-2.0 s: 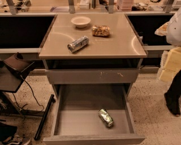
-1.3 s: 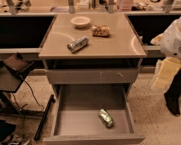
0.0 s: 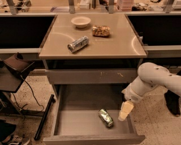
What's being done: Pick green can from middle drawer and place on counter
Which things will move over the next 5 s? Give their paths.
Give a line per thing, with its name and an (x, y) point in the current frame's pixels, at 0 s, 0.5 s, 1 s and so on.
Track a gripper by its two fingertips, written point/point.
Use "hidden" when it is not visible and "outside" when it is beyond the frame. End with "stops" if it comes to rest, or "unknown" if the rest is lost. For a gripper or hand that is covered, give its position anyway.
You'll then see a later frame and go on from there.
green can: (106, 118) (106, 118) (106, 118) (106, 118) (106, 118) (106, 118) (106, 118) (105, 118) (104, 120) (101, 123) (99, 125)
robot gripper: (121, 120)/(122, 92) (119, 117)/(121, 91) (111, 112)/(119, 92) (104, 111)/(116, 95) (97, 116)/(111, 101) (91, 121)/(106, 107) (89, 121)/(105, 109) (87, 122)/(103, 110) (85, 123)/(102, 112) (84, 123)/(100, 113) (83, 124)/(98, 114)

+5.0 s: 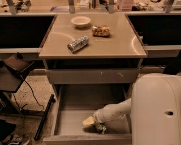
green can: (99, 125) (100, 125) (100, 125) (99, 125) (100, 125) (99, 122) (98, 120) (103, 108) (108, 96) (112, 87) (114, 87)
robot gripper: (83, 124)/(98, 114) (84, 122)/(100, 114) (86, 121)/(101, 114) (88, 119)/(99, 116) (91, 118)/(97, 117) (90, 114)/(96, 113) (89, 110)/(96, 109) (94, 97)/(99, 97) (99, 84)/(103, 86) (102, 75)/(105, 77) (104, 75)/(106, 77)

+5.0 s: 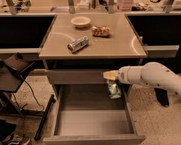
green can: (114, 87) (119, 70) (123, 58) (121, 55) (120, 43) (118, 27) (118, 20) (118, 30) (118, 40) stops
robot gripper: (104, 75)/(106, 77) (106, 56)/(110, 59) (109, 43)/(112, 46) (107, 40)/(110, 43) (108, 29)/(111, 32) (106, 15)/(110, 17) (107, 8)/(111, 11) (109, 18)/(112, 21) (109, 29)/(113, 31) stops

